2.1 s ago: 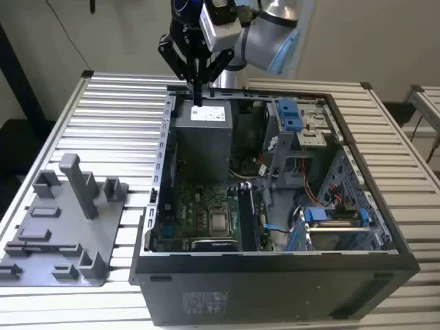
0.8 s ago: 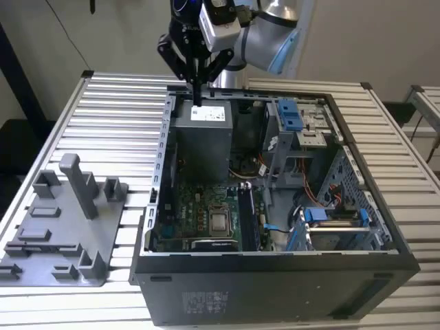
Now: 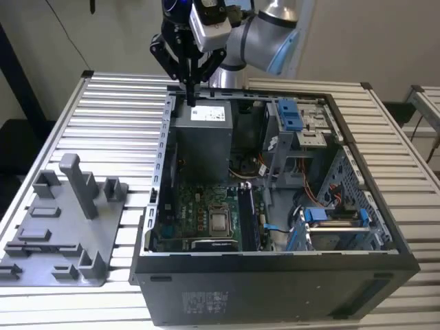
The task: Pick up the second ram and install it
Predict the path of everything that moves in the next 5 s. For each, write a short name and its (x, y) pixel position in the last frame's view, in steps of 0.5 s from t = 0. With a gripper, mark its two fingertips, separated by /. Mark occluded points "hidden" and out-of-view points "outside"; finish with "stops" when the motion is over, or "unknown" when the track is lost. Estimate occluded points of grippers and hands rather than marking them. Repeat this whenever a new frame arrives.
gripper: (183, 119)/(182, 119) (176, 120)/(176, 120) (170, 120)/(169, 120) (165, 121)/(165, 121) (161, 121)/(161, 121) (159, 121)/(158, 121) (156, 121)/(156, 121) (154, 122)/(153, 122) (150, 122)/(149, 122) (145, 122)/(144, 122) (140, 123)/(140, 123)

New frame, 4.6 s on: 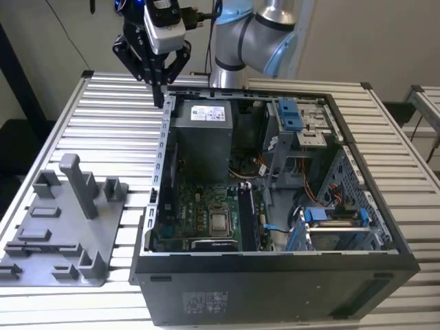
gripper: (144, 122)/(143, 122) (139, 123)/(139, 123) (134, 123)/(134, 123) (130, 124)/(130, 124) (124, 124)/(123, 124) (115, 125)/(115, 125) (107, 126)/(107, 126) (96, 127)/(96, 127) (88, 128)/(88, 128) (78, 129)/(78, 129) (68, 130)/(67, 130)

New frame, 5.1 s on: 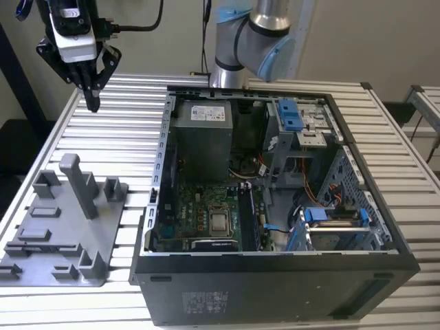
gripper: (66, 130)/(65, 130) (56, 131)/(55, 131) (45, 132)/(45, 132) (35, 133)/(34, 133) (24, 134)/(24, 134) (13, 135)/(13, 135) (7, 136)/(7, 136) (10, 137)/(9, 137) (4, 139)/(4, 139) (1, 140)/(1, 140) (1, 140)/(1, 140)

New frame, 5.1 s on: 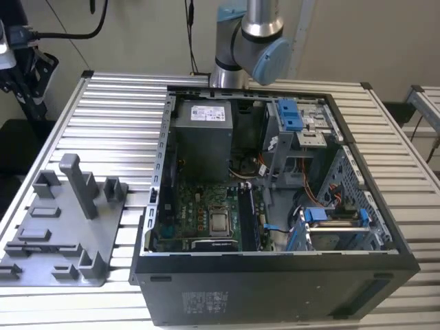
gripper: (1, 140)/(0, 140) outside outside outside outside outside outside stops

